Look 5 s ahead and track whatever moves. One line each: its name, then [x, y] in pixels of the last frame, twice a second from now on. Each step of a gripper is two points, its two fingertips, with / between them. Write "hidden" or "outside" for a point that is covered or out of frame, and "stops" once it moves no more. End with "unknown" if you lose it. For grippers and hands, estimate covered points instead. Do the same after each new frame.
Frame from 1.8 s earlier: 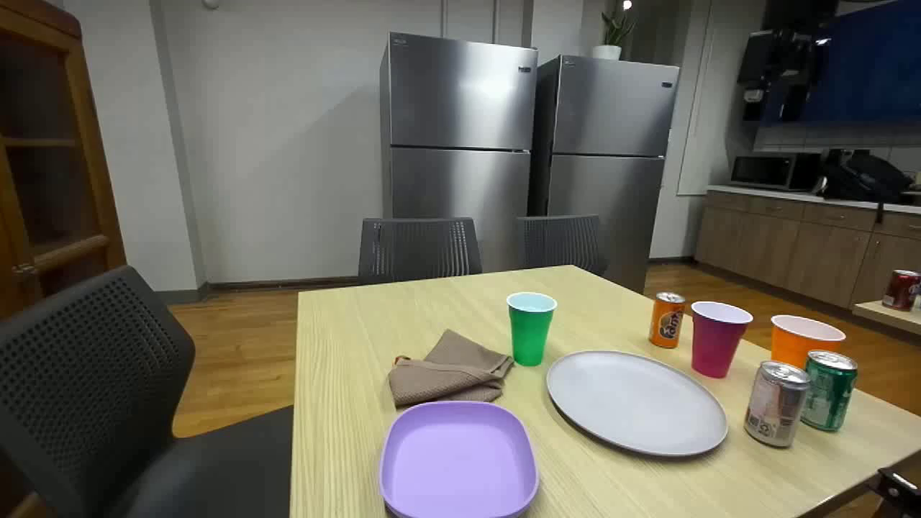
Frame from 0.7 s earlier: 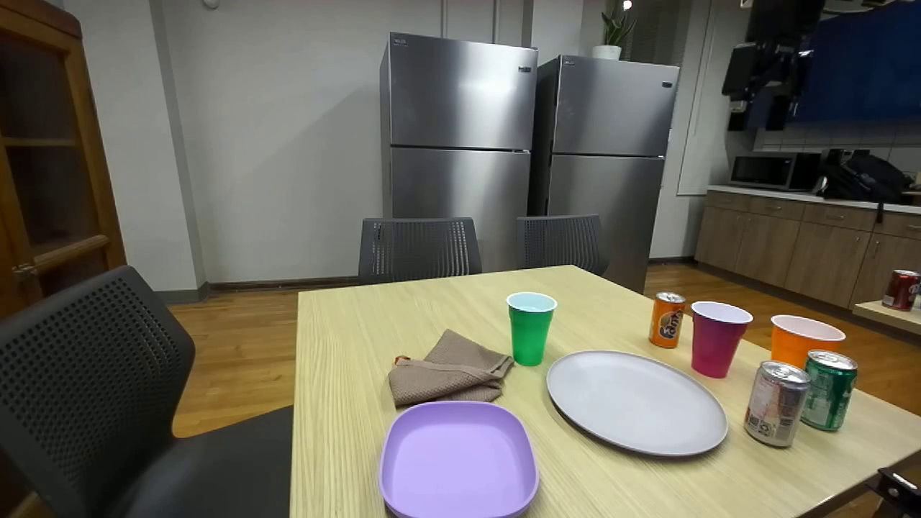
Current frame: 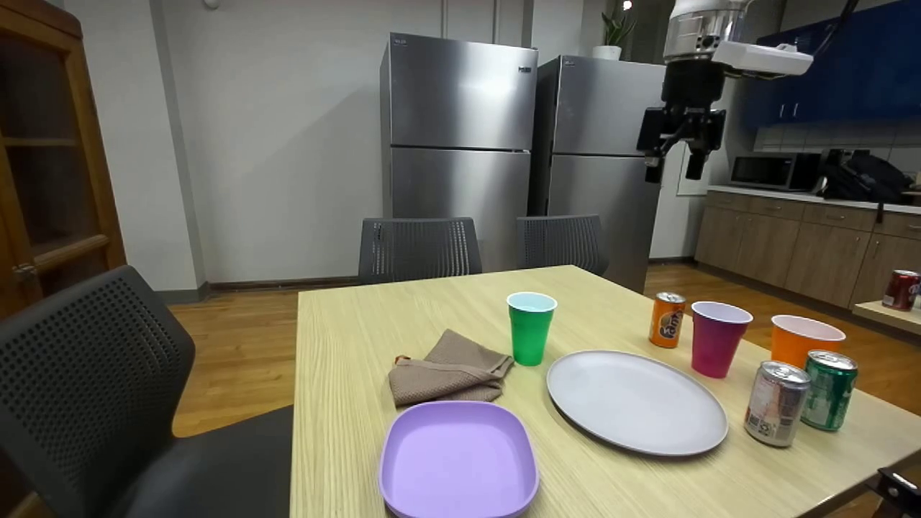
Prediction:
gripper: [690, 179]/[655, 183] [670, 194]/[633, 199] [670, 194]/[634, 199] [654, 211]/[616, 215] [615, 233]/[579, 238] [591, 249]/[557, 255] [583, 270]/[549, 277] [573, 290]/[540, 298] [568, 299]/[536, 307] [565, 302]/[538, 309] [557, 311]/[549, 313]

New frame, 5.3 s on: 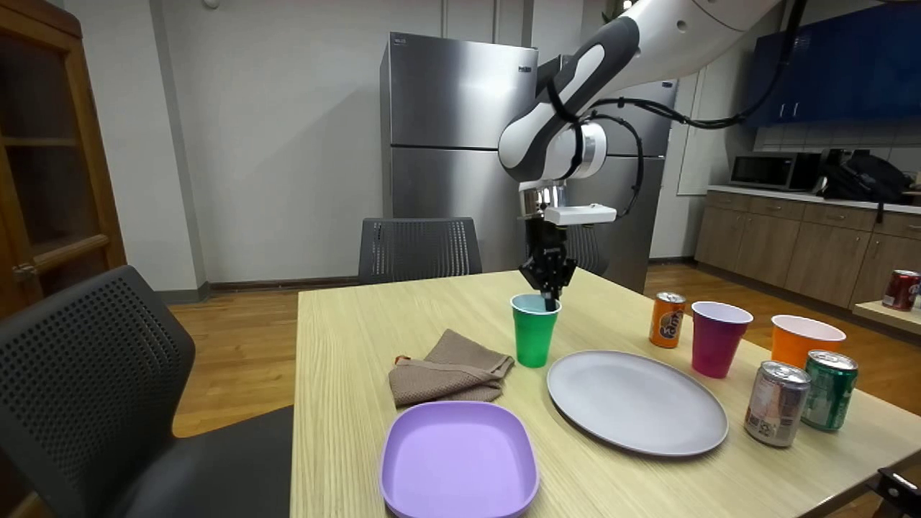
green plastic cup: [535, 329] [536, 320] [548, 304] [571, 322] [583, 336] [584, 344] [579, 347] stops
gripper: [554, 311]/[553, 312] [554, 300]/[553, 301] [569, 287]/[567, 287] [594, 299]/[592, 299] [608, 317]/[607, 317] [609, 324]/[607, 324] [601, 325]/[599, 325] [604, 327]/[592, 328] [616, 314]/[582, 316] [639, 296]/[597, 297] [667, 287]/[622, 287]

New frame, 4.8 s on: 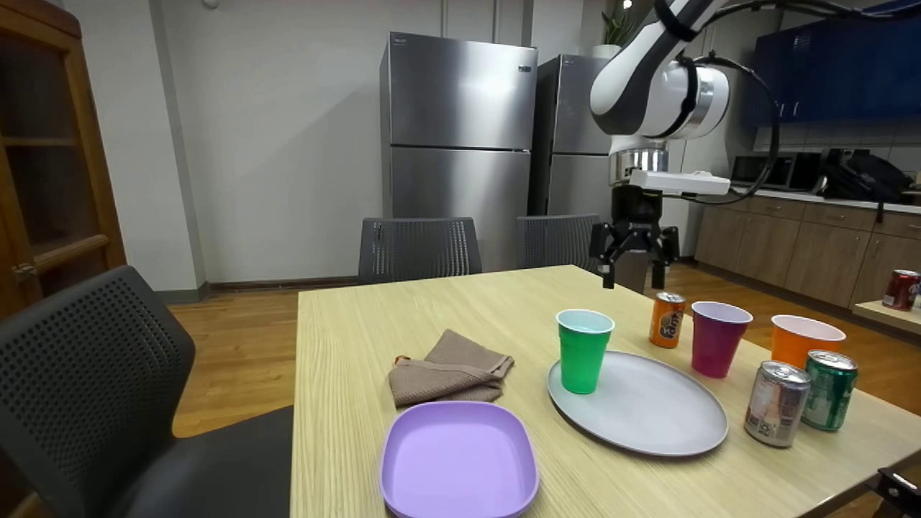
gripper: [656, 289]/[613, 290] [682, 285]/[634, 284] [707, 283]/[656, 281] [715, 277]/[663, 274] [711, 279]/[659, 277] [709, 281]/[658, 279] [707, 277]/[658, 275] [704, 279]/[658, 278] [693, 286]/[649, 286] [689, 295]/[647, 295] [690, 303]/[647, 304]

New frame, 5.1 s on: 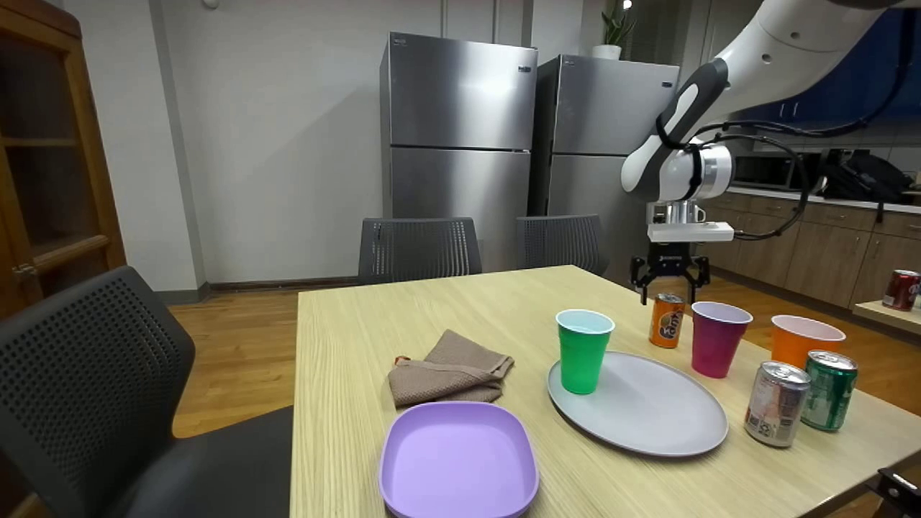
orange soda can: [666, 319] [665, 319] [661, 314] [633, 295] [602, 273] [570, 253] [536, 251] [514, 266] [503, 290] [496, 318] [480, 344]
gripper: [690, 305]/[647, 306] [681, 309]/[652, 309] [678, 305]/[650, 306] [658, 283]/[631, 283] [621, 260]/[595, 260] [584, 243]/[558, 244] [549, 238]/[523, 240] [525, 249]/[497, 253] [516, 268]/[486, 276] [508, 294]/[478, 306] [485, 314]/[455, 329]

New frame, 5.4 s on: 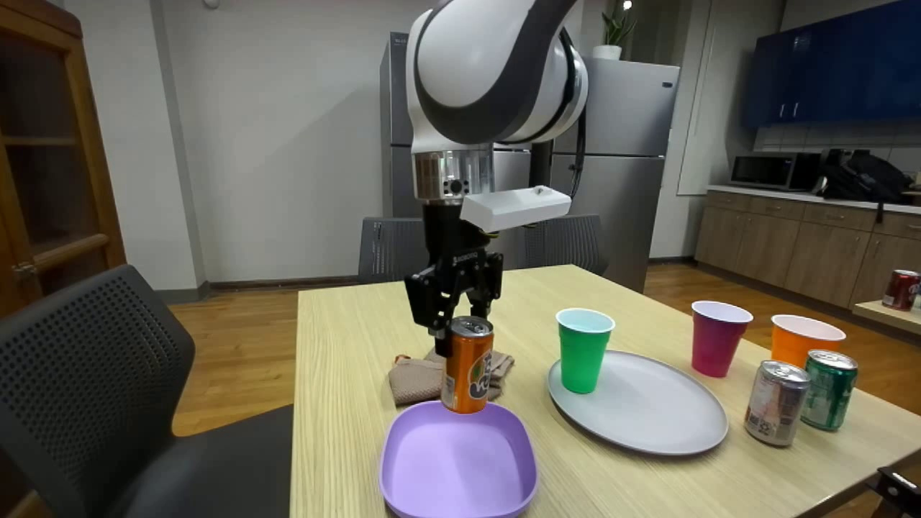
orange soda can: [468, 366] [451, 379] [435, 393] [430, 400] stops
gripper: [477, 336]/[448, 354] [460, 357]/[430, 377] [445, 365]/[415, 384] [443, 372]/[413, 390] [446, 368]/[407, 391] [447, 327]/[402, 349] [463, 260]/[418, 268] [506, 226]/[463, 229] [558, 220]/[517, 221] [608, 223]/[567, 224] [654, 233]/[611, 234]

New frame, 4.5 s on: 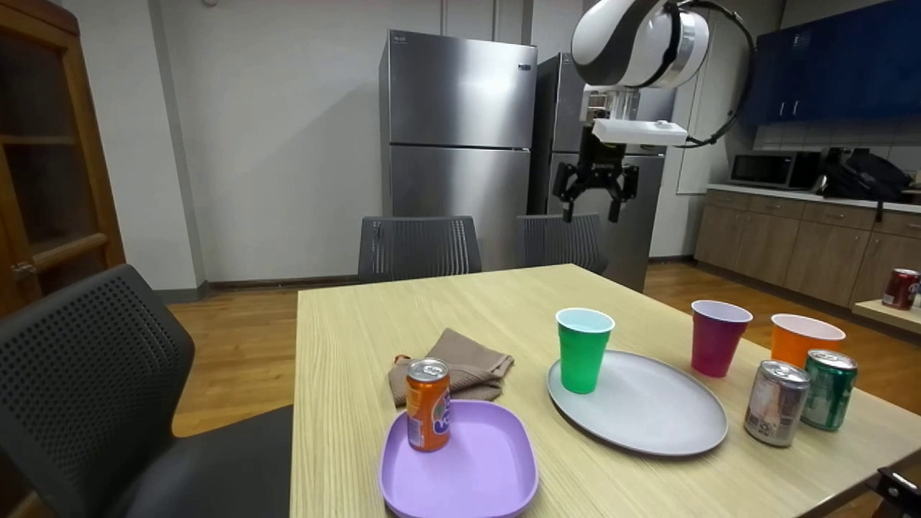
magenta plastic cup: [717, 338] [717, 338] [717, 338] [717, 338] [717, 338] [717, 338] [716, 338] [715, 338] [715, 337] [714, 327] [709, 317]
gripper: [611, 223]/[570, 225] [656, 234]/[613, 235] [677, 252]/[632, 253] [698, 278]/[650, 279] [712, 299]/[661, 300] [715, 316]/[662, 315] [711, 318]/[665, 317] [697, 319]/[681, 319] [696, 318]/[693, 318] [696, 310]/[693, 310] [685, 294]/[682, 294]

